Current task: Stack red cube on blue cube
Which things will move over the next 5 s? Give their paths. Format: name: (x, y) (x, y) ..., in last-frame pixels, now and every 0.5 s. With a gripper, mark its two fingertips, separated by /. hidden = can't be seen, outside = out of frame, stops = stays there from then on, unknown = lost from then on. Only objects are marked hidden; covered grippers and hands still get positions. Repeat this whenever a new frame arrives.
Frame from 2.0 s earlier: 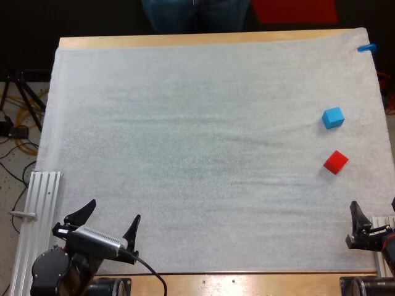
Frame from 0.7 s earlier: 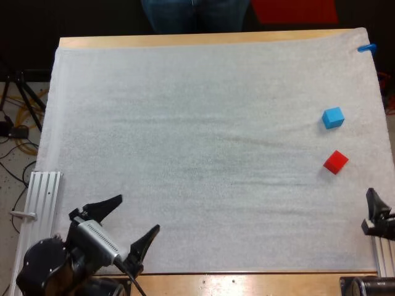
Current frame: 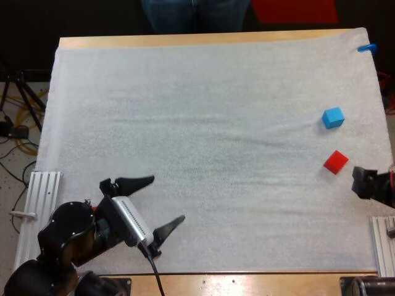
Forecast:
red cube: (336, 162) (336, 162) (336, 162) (336, 162) (337, 161) (343, 155) (352, 137) (350, 112) (341, 111) (337, 111) (333, 112)
robot's left gripper: (154, 179)/(182, 214) (151, 172)/(182, 207) (151, 172)/(182, 207) (151, 172)/(182, 207) (151, 172)/(182, 207) (151, 172)/(182, 207) (151, 172)/(182, 207) (151, 172)/(182, 207) (151, 172)/(182, 207) (153, 171)/(183, 205) (155, 169)/(185, 203)
robot's right gripper: (357, 172)/outside (338, 156)/(371, 154) (331, 147)/(362, 145) (327, 158)/(356, 156) (329, 162)/(351, 160) (334, 157)/(355, 155) (345, 134)/(367, 131) (343, 108)/(365, 105) (335, 109)/(356, 106) (332, 110)/(353, 107) (322, 111)/(346, 107)

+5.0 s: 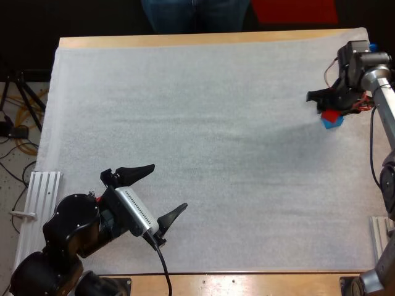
robot's left gripper: (155, 169)/(185, 203) (155, 170)/(185, 203) (155, 170)/(185, 203) (143, 162)/(178, 191) (77, 144)/(123, 153) (73, 158)/(120, 168) (57, 199)/(108, 210) (65, 235)/(113, 247) (67, 224)/(115, 236) (87, 216)/(128, 224) (87, 207)/(129, 215)
robot's right gripper: (322, 111)/(346, 107) (329, 105)/(356, 100) (332, 98)/(363, 91) (349, 128)/(384, 122) (379, 139)/outside outside outside (377, 217)/outside (375, 215)/outside (365, 214)/outside (364, 207)/outside

